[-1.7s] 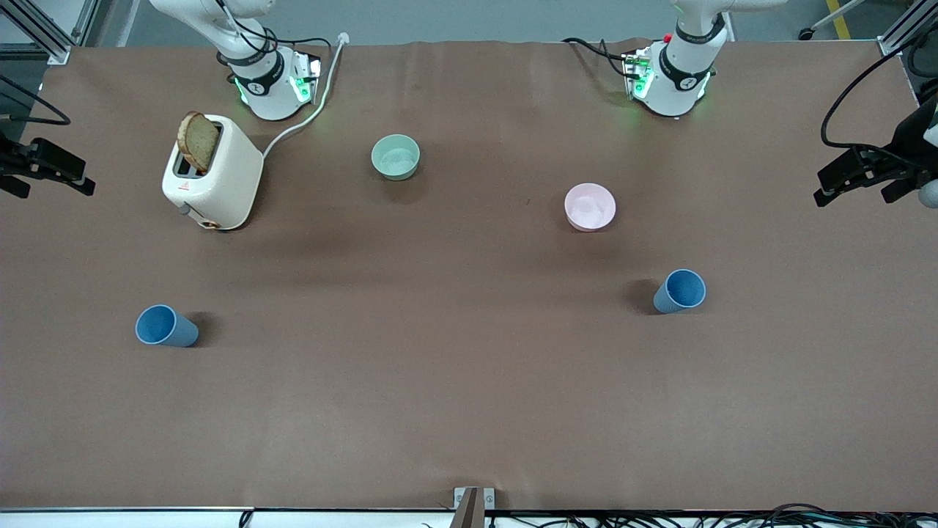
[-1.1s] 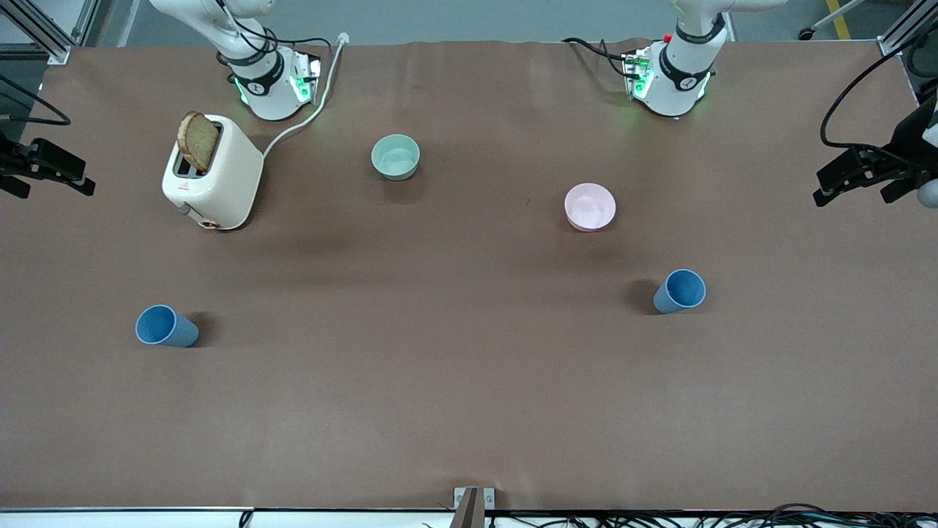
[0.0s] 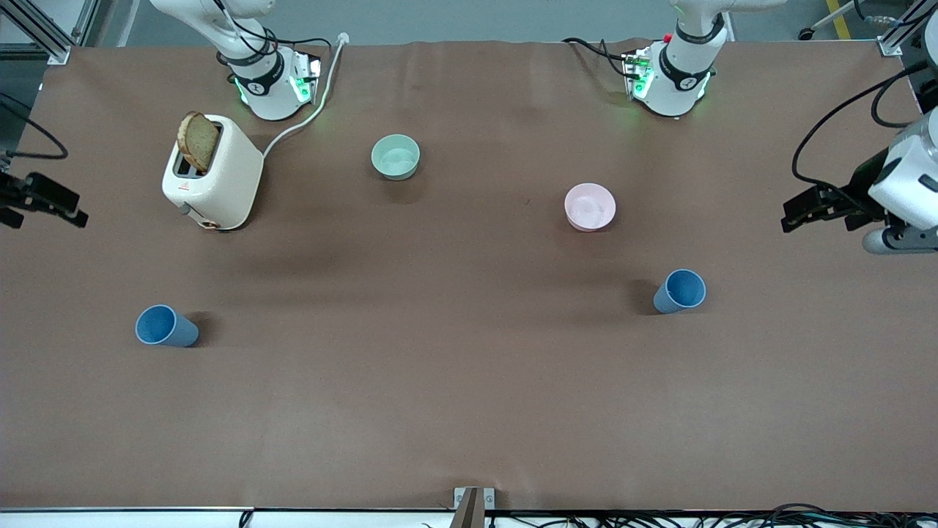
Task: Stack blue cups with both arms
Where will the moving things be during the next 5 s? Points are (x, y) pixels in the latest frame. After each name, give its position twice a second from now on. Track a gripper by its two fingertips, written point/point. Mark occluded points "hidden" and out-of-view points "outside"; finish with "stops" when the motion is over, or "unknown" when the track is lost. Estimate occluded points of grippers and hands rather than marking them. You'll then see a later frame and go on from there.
blue cup: (166, 327) (166, 327) (166, 327) (166, 327) (166, 327) (167, 329) (164, 333) (129, 320) (104, 285) (84, 245) (64, 206)
blue cup: (679, 292) (679, 292) (679, 292) (679, 292) (679, 292) (678, 294) (676, 301) (566, 293) (517, 288) (492, 284) (466, 281)
robot's left gripper: (786, 227)/(844, 225) (747, 274)/(798, 273) (698, 303)/(741, 303) (687, 293)/(728, 292) (681, 289)/(713, 290) (694, 292)/(696, 292) (695, 300)/(698, 301) (588, 295)/(591, 296) (486, 284)/(488, 285) (473, 279)/(476, 281) (469, 264)/(499, 283)
robot's right gripper: (23, 223)/(83, 222) (41, 299)/(94, 299) (85, 319)/(130, 321) (111, 326)/(153, 327) (131, 324)/(164, 326) (153, 327)/(155, 327) (148, 331)/(149, 332) (112, 326)/(113, 326) (80, 254)/(82, 254) (62, 200)/(64, 200) (40, 197)/(42, 197)

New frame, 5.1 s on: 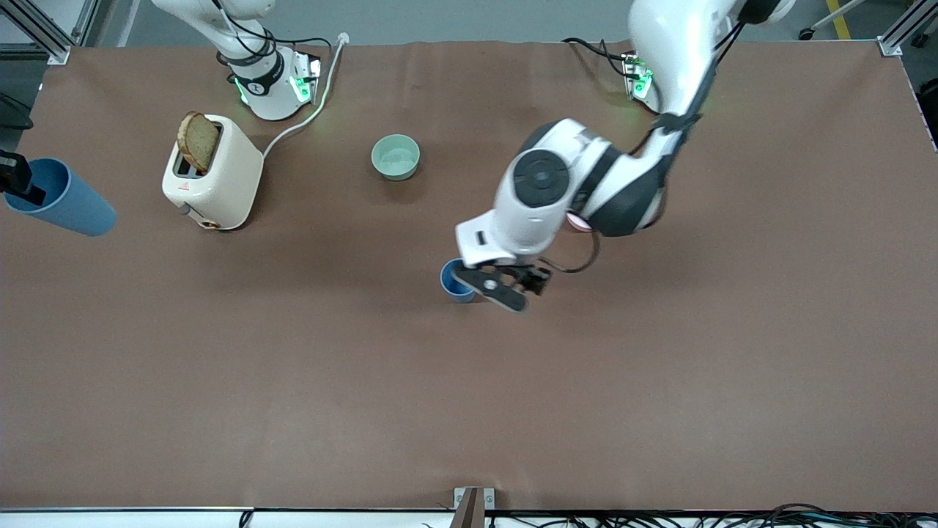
blue cup: (60, 198) (108, 212) (175, 228) (303, 248) (397, 256) (446, 257) (457, 260) (458, 267) (460, 274) stops
robot's left gripper: (484, 267)/(522, 289) (654, 329)/(711, 339) (783, 306)/(847, 306) (846, 260)/(907, 253) (831, 250)/(892, 245) (825, 233)/(884, 227) (830, 217)/(890, 212) (825, 212)/(886, 209) (822, 211)/(883, 209) stops
robot's right gripper: (39, 199)/(41, 199) (57, 202)/(58, 202) (157, 230)/(158, 230) (289, 251)/(290, 251) (391, 261)/(393, 261) (436, 257)/(437, 257) (437, 261)/(439, 261) (438, 266)/(440, 266) (426, 266)/(449, 267) (372, 278)/(415, 285) (161, 277)/(210, 286)

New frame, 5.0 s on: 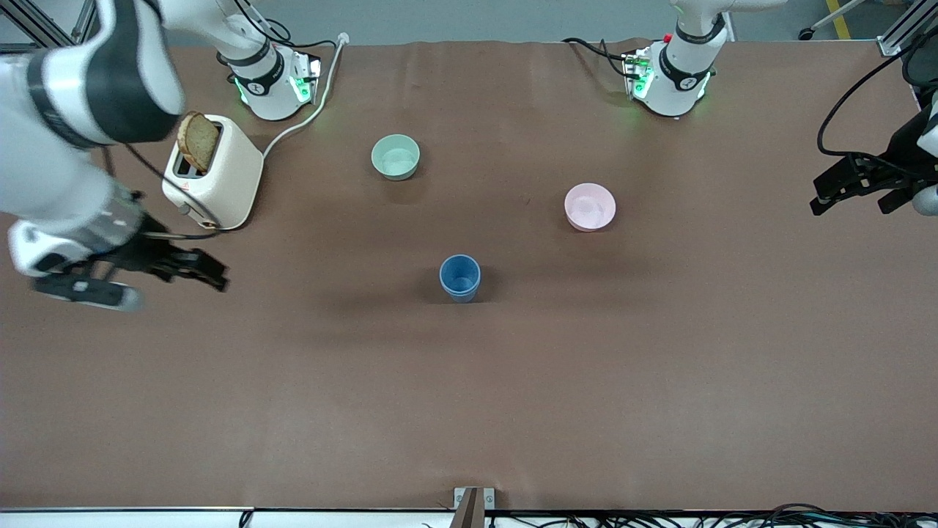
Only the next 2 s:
robot's right gripper: (174, 278)/(223, 286) (32, 249)/(85, 259) outside/(37, 204) outside/(8, 178) outside

